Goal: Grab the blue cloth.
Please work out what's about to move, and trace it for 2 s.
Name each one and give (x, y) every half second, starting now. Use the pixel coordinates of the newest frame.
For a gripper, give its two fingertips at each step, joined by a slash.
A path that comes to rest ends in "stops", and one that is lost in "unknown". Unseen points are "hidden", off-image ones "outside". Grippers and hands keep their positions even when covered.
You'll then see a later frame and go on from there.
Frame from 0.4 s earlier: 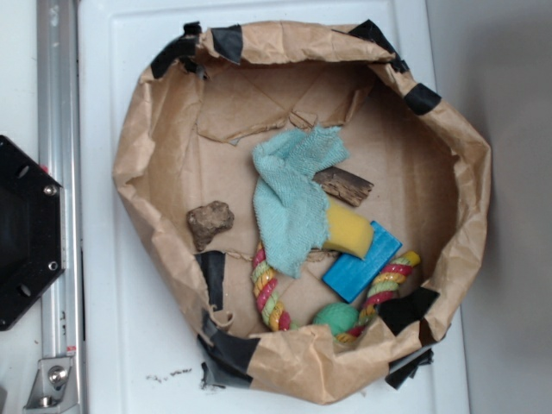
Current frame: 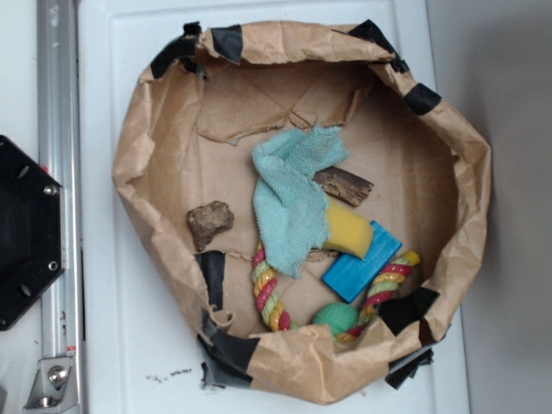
light blue cloth: (292, 195) (292, 195) (292, 195) (293, 175) hidden
yellow sponge: (340, 227) (340, 227) (340, 227) (332, 225) (326, 203)
brown wood piece: (340, 185) (340, 185) (340, 185) hidden (347, 160)
black robot gripper: outside (135, 142)/(231, 123) (272, 160)/(375, 155) (277, 169)/(357, 164) (298, 138)/(341, 135)

